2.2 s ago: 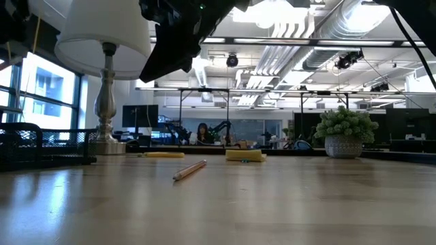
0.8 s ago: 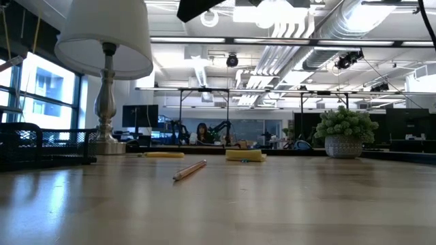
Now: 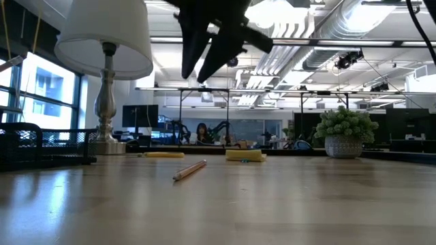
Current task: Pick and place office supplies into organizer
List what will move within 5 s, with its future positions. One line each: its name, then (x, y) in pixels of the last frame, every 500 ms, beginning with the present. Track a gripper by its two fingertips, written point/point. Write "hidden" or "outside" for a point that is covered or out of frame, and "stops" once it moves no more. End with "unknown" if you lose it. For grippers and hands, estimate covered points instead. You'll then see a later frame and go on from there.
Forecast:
orange pencil: (190, 170) (190, 170) (190, 170) (192, 170) (195, 171) (213, 170) (193, 119) (204, 53) (170, 13) (125, 2) (107, 4)
robot's right gripper: (185, 79)/(198, 83) (172, 108)/(186, 111) (179, 155)/(195, 157) (192, 163)/(207, 163) (193, 168)/(208, 168) (204, 170)/(208, 170) (172, 113)/(173, 113) (197, 14)/(198, 15) outside outside outside

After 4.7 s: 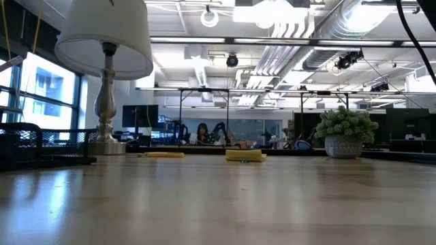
orange pencil: (111, 1) (105, 5) (85, 8) (50, 15) (42, 17) hidden hidden (14, 18) hidden hidden hidden
robot's right gripper: outside outside outside outside outside outside outside (120, 3)/(123, 4) (131, 11)/(134, 12) (133, 9)/(135, 10) (121, 3)/(124, 4)

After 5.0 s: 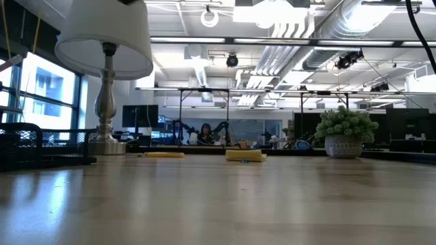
robot's right gripper: (121, 3)/(124, 4) outside outside outside outside outside outside (14, 17)/(35, 28) (106, 23)/(123, 26) (160, 73)/(170, 71) (204, 56)/(213, 52)

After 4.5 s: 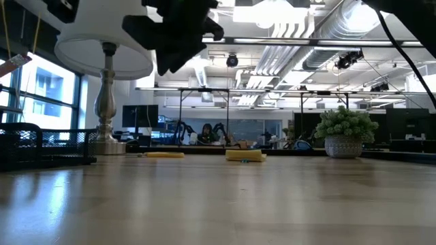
robot's right gripper: (160, 73)/(170, 71) (204, 56)/(213, 52) (227, 84)/(236, 80) (224, 139)/(234, 136) (152, 93)/(162, 95) (155, 34)/(161, 38) (201, 63)/(207, 67) (216, 98)/(223, 104) (222, 143)/(233, 146) (235, 150)/(250, 152) (233, 148)/(250, 151)

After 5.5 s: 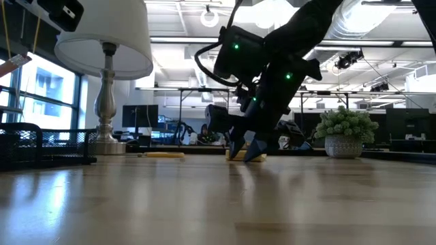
small blue binder clip: (245, 161) (163, 159) (163, 159) (163, 159) (163, 159) (163, 159) (166, 159) (169, 159) (210, 159) (226, 159) (226, 159)
robot's left gripper: outside outside outside outside outside outside outside (85, 1)/outside (85, 1)/outside (85, 1)/outside (82, 4)/outside
robot's right gripper: (231, 160)/(243, 161) (183, 123)/(194, 128) (160, 115)/(166, 114) (156, 126)/(158, 126) (157, 153)/(157, 150) (159, 159)/(158, 156) (165, 166)/(165, 165) (166, 166)/(166, 166) (148, 122)/(148, 122) (215, 148)/(216, 147) (220, 153)/(221, 152)

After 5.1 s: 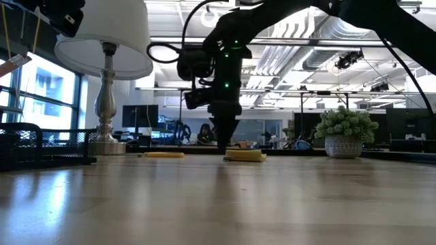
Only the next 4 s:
small blue binder clip: (226, 159) (226, 159) (233, 159) (211, 143) hidden hidden hidden hidden hidden
robot's left gripper: (82, 3)/outside (82, 4)/outside (82, 4)/outside (82, 4)/outside (80, 1)/outside outside outside outside outside
robot's right gripper: (220, 153)/(220, 152) (226, 164)/(226, 162) (234, 163)/(233, 162) (217, 148)/(217, 148) (141, 87)/(141, 87) (30, 20)/(30, 20) (9, 21)/(9, 21) outside outside

